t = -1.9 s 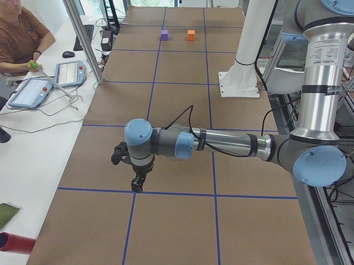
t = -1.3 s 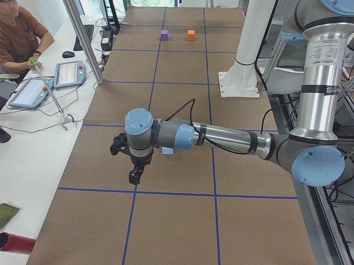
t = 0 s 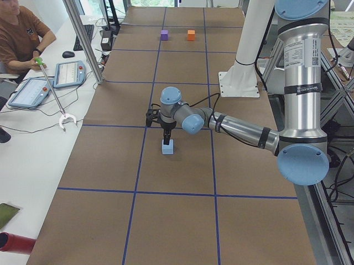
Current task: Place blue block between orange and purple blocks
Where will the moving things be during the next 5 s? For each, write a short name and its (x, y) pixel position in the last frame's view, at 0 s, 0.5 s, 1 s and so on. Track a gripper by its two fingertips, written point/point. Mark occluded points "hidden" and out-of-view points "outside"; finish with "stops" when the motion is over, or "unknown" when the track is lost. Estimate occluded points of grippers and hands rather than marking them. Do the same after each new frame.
light blue block: (168, 147) (168, 147) (168, 147) (168, 146) (168, 145) (163, 124) (163, 106) (165, 90) (167, 78) stops
left gripper: (166, 145)/(167, 141) (167, 148)/(168, 143) (168, 151)/(169, 146) (169, 151)/(169, 146) (169, 150)/(169, 145) (165, 128)/(165, 123) (164, 109)/(164, 105) (166, 94)/(166, 90) (168, 81)/(168, 77) (166, 81)/(166, 78) (164, 81)/(164, 78)

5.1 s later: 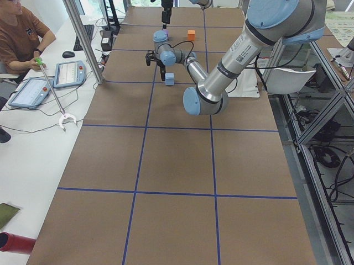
light blue block: (169, 79) (169, 79) (169, 79) (169, 79) (169, 78) (170, 75) (170, 73) (170, 60) (171, 40) (172, 31) (173, 29)
left gripper: (163, 81)/(163, 78) (153, 105)/(153, 102) (143, 128)/(144, 124) (140, 133)/(141, 130) (138, 137)/(140, 134) (138, 139)/(140, 135) (139, 140)/(141, 136) (138, 147)/(140, 144) (136, 160)/(138, 156) (138, 171)/(140, 167) (144, 182)/(145, 178)
right gripper: (164, 29)/(165, 27) (165, 48)/(165, 46) (165, 66)/(165, 63) (167, 73)/(167, 70) (169, 78)/(169, 75) (170, 76)/(170, 73) (170, 75)/(170, 72) (171, 63)/(171, 60) (171, 42)/(171, 39) (172, 33)/(172, 30) (174, 32)/(174, 29)

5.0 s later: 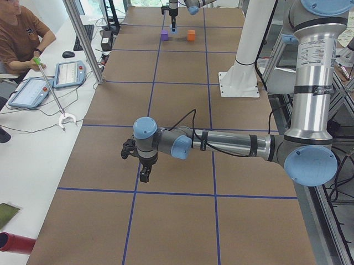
light blue block: (173, 29) (176, 33) (177, 34) stops
left gripper: (144, 182)/(145, 178) (143, 183)/(145, 178) (142, 182)/(144, 178) (142, 181)/(144, 177) (141, 181)/(144, 177) (141, 182)/(143, 178) (142, 188)/(144, 184) (142, 194)/(145, 190) (143, 199)/(147, 195) stops
right gripper: (174, 31)/(174, 29) (175, 35)/(175, 32) (176, 36)/(176, 34) (177, 37)/(177, 34) (175, 26)/(175, 24) (174, 17)/(174, 14) outside outside outside outside outside

